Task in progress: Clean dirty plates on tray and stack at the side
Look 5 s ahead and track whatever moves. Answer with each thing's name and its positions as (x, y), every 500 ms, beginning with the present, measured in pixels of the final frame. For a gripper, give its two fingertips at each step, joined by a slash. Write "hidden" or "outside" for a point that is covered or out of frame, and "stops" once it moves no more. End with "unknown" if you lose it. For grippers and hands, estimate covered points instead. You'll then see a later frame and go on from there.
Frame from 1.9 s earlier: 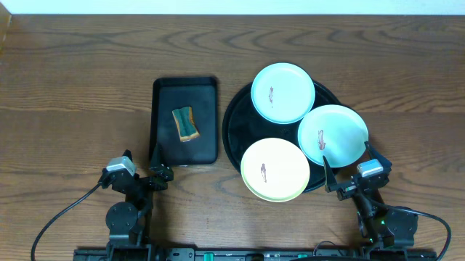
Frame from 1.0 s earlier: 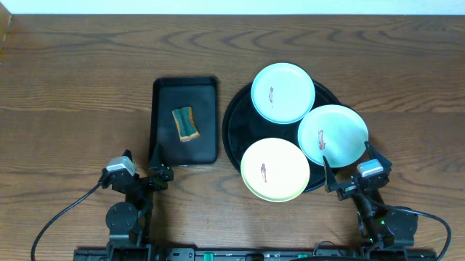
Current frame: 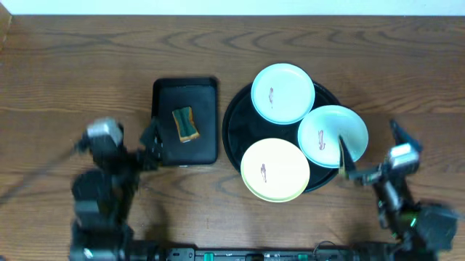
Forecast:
green and orange sponge: (185, 123) (185, 123) (186, 124) (186, 124) (187, 127) (187, 128) (186, 129) (187, 129) (197, 115) (214, 94) (232, 73)
robot's left gripper: (124, 121)/(159, 119) (148, 94)/(180, 89) (178, 111)/(199, 105) (191, 129)/(197, 127) (185, 131)/(200, 127) (183, 122)/(195, 119) (179, 119)/(196, 116) (192, 130)/(193, 130) (191, 113)/(192, 113) (215, 87)/(217, 87) (237, 74)/(238, 74)
robot's right gripper: (341, 134)/(387, 118) (321, 86)/(354, 71) (310, 87)/(340, 82) (300, 92)/(330, 87) (300, 92)/(330, 87) (300, 93)/(330, 87) (300, 94)/(330, 89) (300, 95)/(330, 89) (305, 92)/(329, 88) (311, 86)/(330, 87) (312, 97)/(314, 97)

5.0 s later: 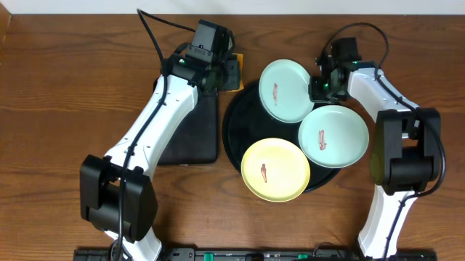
green and orange sponge: (232, 73) (252, 85) (258, 93) (262, 102) (268, 105) (270, 105) (250, 101) (204, 115) (183, 130) (181, 136) (181, 136)
light blue plate: (287, 91) (278, 102) (278, 104) (279, 105) (279, 105) (279, 105) (275, 107) (274, 107) (272, 108) (253, 96) (213, 90)
robot's left gripper: (237, 74)/(238, 74) (257, 87)/(259, 87) (283, 112)/(284, 112) (256, 106)/(258, 106) (277, 99)/(278, 99) (267, 115)/(268, 115) (241, 93)/(242, 93) (199, 107)/(200, 106) (179, 127)/(184, 125) (165, 110)/(187, 104) (158, 113)/(182, 108)
robot's right gripper: (312, 97)/(314, 97) (306, 104)/(306, 104) (308, 106)/(308, 106) (308, 108)/(308, 108) (309, 109)/(309, 109) (308, 109)/(308, 109) (305, 111)/(305, 111) (304, 110)/(304, 110) (302, 107)/(302, 107) (294, 83)/(294, 83) (232, 75)/(232, 75)

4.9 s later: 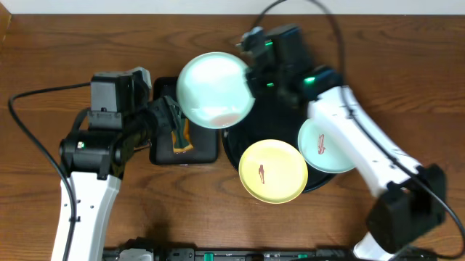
light blue plate: (216, 90) (202, 90) (198, 76) (198, 74) (202, 76) (250, 65) (325, 82) (399, 127) (409, 133) stops
light blue plate: (333, 141) (333, 141) (333, 141) (333, 141) (333, 141) (333, 141) (333, 141) (333, 141) (333, 141) (333, 141) (333, 129)
robot's left gripper: (158, 111)/(182, 106) (157, 123)/(183, 117) (156, 123)/(183, 116) (156, 123)/(183, 116) (156, 123)/(184, 116) (156, 122)/(184, 116) stops
robot's right gripper: (242, 72)/(242, 72) (225, 69)/(225, 69) (218, 56)/(218, 56) (215, 55)/(215, 55) (216, 55)/(216, 55) (258, 68)/(258, 68) (421, 79)/(421, 79) (444, 156)/(444, 156) (421, 136)/(428, 148) (380, 138)/(394, 147) (368, 153)/(370, 154)

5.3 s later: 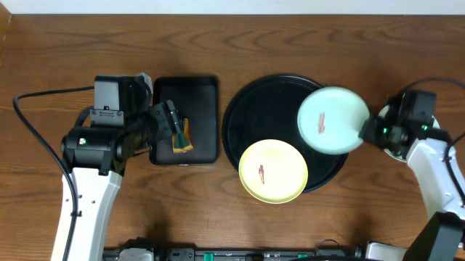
green and orange sponge: (181, 136) (181, 136) (181, 136) (181, 134) (182, 132) (182, 134) (183, 135) (184, 135) (184, 128) (202, 103) (239, 89)
light blue plate: (333, 120) (308, 115) (283, 110) (278, 109) stops
robot's left gripper: (158, 119)/(185, 112) (158, 117)/(185, 110) (158, 117)/(185, 111) (169, 121)/(188, 115) (184, 120)/(186, 119) (176, 125)/(188, 121) (192, 143)/(193, 143) (180, 132)/(192, 129) (184, 136)/(185, 136) (198, 90)/(199, 90) (247, 85)/(248, 86)
robot's right gripper: (365, 136)/(365, 136) (319, 108)/(319, 108) (309, 100)/(319, 101) (308, 82)/(321, 81) (307, 85)/(321, 85) (307, 87)/(321, 86) (307, 87)/(322, 86) (307, 87)/(322, 86) (308, 86)/(323, 86) (308, 101)/(316, 101) (306, 117)/(306, 117)

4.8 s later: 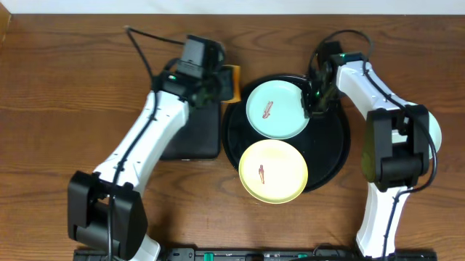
green and orange sponge: (230, 84) (252, 98) (275, 111) (282, 115) (287, 118) (268, 112) (262, 102) (272, 96) (267, 95) (256, 99) (231, 106)
light blue plate: (278, 109) (277, 110) (276, 111) (277, 112) (277, 112) (277, 112) (276, 112) (277, 112) (275, 113) (271, 116) (272, 118)
yellow plate: (273, 171) (274, 172) (274, 173) (274, 173) (273, 173) (272, 173) (272, 173) (272, 173) (276, 175) (287, 177) (294, 178)
robot's left gripper: (232, 83)/(234, 83) (266, 100)/(267, 101) (286, 116)/(287, 116) (256, 103)/(258, 103) (285, 110)/(287, 110) (265, 113)/(266, 112) (260, 101)/(262, 101) (276, 96)/(277, 96) (281, 94)/(282, 94) (256, 98)/(257, 98) (237, 100)/(239, 100)

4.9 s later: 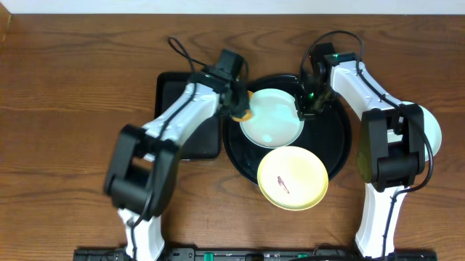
green and orange sponge: (242, 104) (188, 112) (181, 134) stops
light blue plate: (272, 118) (272, 119) (272, 120) (239, 90) (207, 82) (199, 78) (200, 70) (201, 70) (201, 73) (243, 78) (336, 89)
robot's left gripper: (245, 105)/(246, 105) (190, 110)/(192, 109) (167, 122)/(184, 118) (151, 111)/(182, 103) stops
robot's right gripper: (303, 120)/(303, 120) (302, 117)/(302, 117) (300, 114)/(300, 114) (297, 83)/(297, 83) (230, 65)/(230, 65) (220, 57)/(220, 57) (219, 47)/(219, 47) (214, 50)/(214, 50) (211, 50)/(211, 50) (260, 63)/(260, 63) (395, 69)/(395, 69)

